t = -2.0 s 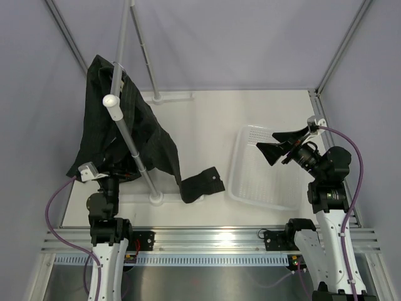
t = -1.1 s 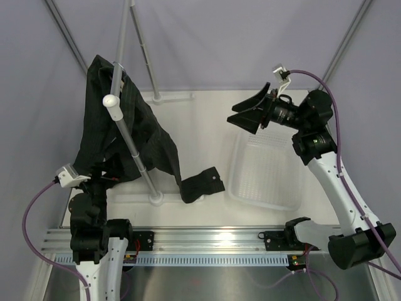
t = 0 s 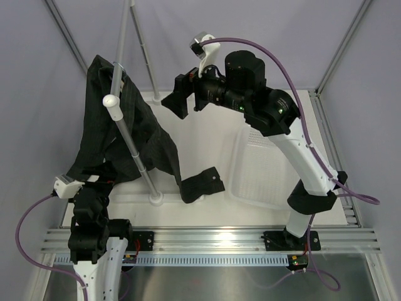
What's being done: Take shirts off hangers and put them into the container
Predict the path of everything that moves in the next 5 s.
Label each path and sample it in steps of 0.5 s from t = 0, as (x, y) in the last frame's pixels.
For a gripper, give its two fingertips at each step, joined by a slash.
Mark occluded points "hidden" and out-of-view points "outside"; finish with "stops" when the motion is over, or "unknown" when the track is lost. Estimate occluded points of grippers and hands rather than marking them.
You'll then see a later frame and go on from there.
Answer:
dark pinstriped shirt: (130, 139) (130, 139) (131, 138) (132, 134) (139, 131) (146, 127) (164, 126) (174, 133) (190, 138) (207, 137) (221, 137)
wooden hanger with metal hook: (120, 86) (120, 86) (119, 87) (116, 89) (127, 83) (138, 78) (155, 74) (174, 77) (207, 85) (226, 88) (242, 91)
white clothes rack: (138, 113) (138, 113) (138, 113) (139, 113) (144, 113) (148, 113) (154, 113) stops
robot's left gripper: (99, 180)/(108, 161) (102, 179)/(112, 162) (108, 180)/(119, 163) (110, 179)/(122, 163) (111, 177)/(124, 161) (112, 172)/(128, 160) (110, 168)/(126, 160) (123, 163)/(138, 162) (140, 161)/(148, 165) (150, 163)/(150, 163) (155, 157)/(155, 157)
robot's right gripper: (163, 101)/(183, 85) (149, 112)/(167, 97) (146, 116)/(155, 107) (149, 112)/(149, 112) (153, 105)/(153, 105) (170, 103)/(170, 103) (182, 97)/(182, 97) (198, 105)/(198, 105) (231, 112)/(231, 112) (256, 122)/(256, 122) (259, 123)/(260, 123)

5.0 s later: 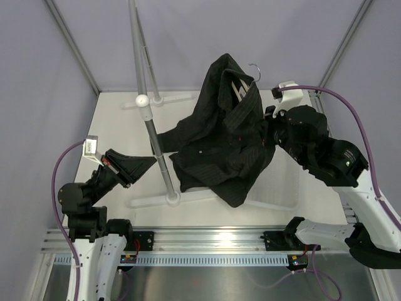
dark pinstriped shirt: (221, 137) (207, 151) (198, 158) (195, 158) (194, 157) (196, 154) (196, 151) (194, 148) (183, 140) (174, 140) (167, 137)
wooden hanger with metal hook: (241, 92) (204, 125) (179, 141) (170, 141) (170, 134) (179, 127) (181, 119) (178, 111) (159, 96) (146, 103) (141, 100)
white clothes rack: (153, 113) (153, 113) (153, 113) (153, 113) (154, 110) (152, 105) (149, 103) stops
robot's left gripper: (155, 157)/(155, 157) (154, 165)/(154, 165) (158, 168)/(158, 168) (167, 172)/(167, 172) (176, 168)/(176, 168) (167, 161)/(167, 161) (157, 158)/(157, 158) (132, 151)/(133, 151) (133, 116)/(135, 115) (122, 108)/(126, 106) (135, 106)/(137, 103)
robot's right gripper: (259, 123)/(259, 123) (232, 143)/(232, 143) (203, 160)/(203, 160) (189, 162)/(189, 162) (186, 154)/(186, 154) (197, 150)/(197, 149) (212, 147)/(212, 147) (209, 143)/(209, 143) (185, 114)/(185, 114) (175, 117)/(175, 117) (169, 114)/(169, 114)

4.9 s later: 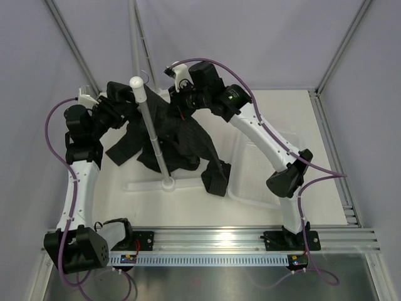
dark pinstriped shirt: (167, 137) (167, 138) (167, 140) (166, 141) (165, 141) (164, 142) (156, 139) (153, 138) (153, 138) (155, 137) (160, 138)
wooden hanger with metal hook: (142, 100) (140, 103) (138, 106) (136, 108) (135, 108) (134, 108) (133, 109) (132, 110) (132, 110) (134, 108) (141, 107)
robot's left gripper: (135, 107)/(137, 104) (134, 103)/(135, 98) (134, 102)/(136, 97) (135, 101)/(136, 98) (135, 103)/(136, 96) (135, 101)/(136, 99) (132, 99)/(133, 97) (131, 97)/(132, 95) (132, 97)/(132, 95) (132, 96)/(133, 94) (140, 96)/(141, 94)
robot's right gripper: (169, 114)/(169, 114) (168, 116)/(168, 116) (166, 118)/(166, 118) (165, 119)/(165, 119) (163, 122)/(163, 122) (163, 122)/(163, 122) (172, 137)/(186, 120) (174, 140)/(185, 126) (180, 147)/(183, 143) (196, 139)/(196, 139) (216, 139)/(216, 139)

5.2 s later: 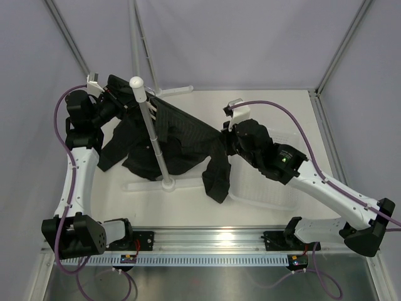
dark pinstriped shirt: (162, 138) (165, 136) (164, 133) (159, 132) (158, 130) (158, 130) (158, 131) (159, 132) (156, 132) (150, 130) (152, 131)
wooden hanger with metal hook: (145, 107) (148, 108) (142, 104) (134, 100) (132, 98) (133, 99) (133, 99) (137, 102) (135, 101) (128, 98) (131, 99)
robot's left gripper: (143, 98)/(144, 96) (146, 98)/(147, 96) (136, 94)/(137, 92) (130, 88)/(130, 86) (130, 88)/(130, 86) (131, 89)/(131, 87) (131, 88)/(132, 87) (132, 89)/(133, 87) (141, 92)/(141, 91) (126, 86)/(126, 84) (128, 86)/(128, 85)
robot's right gripper: (223, 137)/(223, 137) (230, 124)/(230, 124) (208, 118)/(208, 118) (211, 127)/(223, 123) (195, 128)/(205, 117) (186, 123)/(195, 109) (186, 122)/(190, 115) (194, 127)/(194, 127) (215, 123)/(215, 123) (258, 131)/(258, 131) (207, 122)/(225, 113)

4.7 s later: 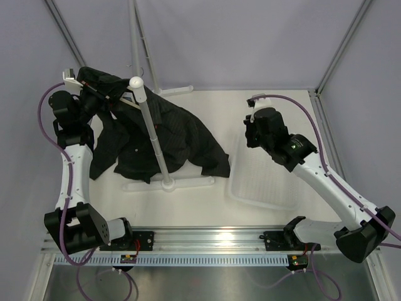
dark pinstriped shirt: (150, 130) (154, 131) (157, 132) (162, 133) (172, 131) (217, 118) (237, 117) (242, 111) (247, 122) (249, 134) (244, 146)
wooden hanger with metal hook: (127, 97) (134, 101) (141, 102) (155, 94) (173, 85) (220, 71) (238, 75) (248, 65) (258, 82) (258, 103) (249, 122)
robot's left gripper: (126, 85)/(126, 83) (133, 89)/(133, 88) (138, 93)/(138, 91) (143, 102)/(141, 94) (132, 124)/(139, 117) (138, 148)/(139, 148) (138, 135)/(140, 138) (122, 65)/(123, 77) (225, 65)/(234, 71) (242, 102)/(256, 118) (226, 108)/(241, 127)
robot's right gripper: (247, 134)/(248, 134) (190, 113)/(205, 101) (171, 120)/(180, 110) (171, 119)/(171, 119) (194, 104)/(194, 104) (243, 91)/(243, 91) (253, 108)/(253, 108) (262, 97)/(262, 97) (272, 104)/(272, 104) (272, 139)/(272, 139) (267, 152)/(267, 152)

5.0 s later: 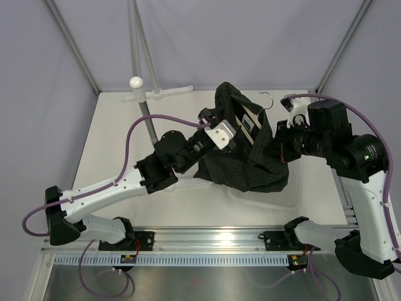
dark pinstriped shirt: (244, 145) (244, 148) (243, 147) (244, 146) (244, 147) (242, 146) (239, 143) (236, 140) (235, 142) (236, 146) (237, 151)
wooden hanger with metal hook: (249, 122) (250, 127) (250, 125) (251, 124) (251, 125) (247, 122) (242, 116) (236, 110) (232, 106) (230, 103) (229, 100)
robot's left gripper: (226, 108)/(241, 126) (243, 113)/(248, 120) (255, 116)/(260, 122) (259, 115)/(263, 120) (263, 113)/(263, 113) (251, 105)/(251, 105) (246, 97)/(246, 97) (242, 94)/(242, 94) (240, 94)/(240, 94) (234, 86)/(234, 86) (233, 83)/(233, 83)
robot's right gripper: (267, 151)/(267, 151) (267, 156)/(267, 156) (265, 154)/(265, 154) (267, 152)/(267, 152) (267, 153)/(267, 153) (260, 158)/(280, 149) (263, 158)/(273, 154) (270, 158)/(274, 157) (281, 145)/(281, 145) (316, 150)/(316, 150) (319, 153)/(319, 153)

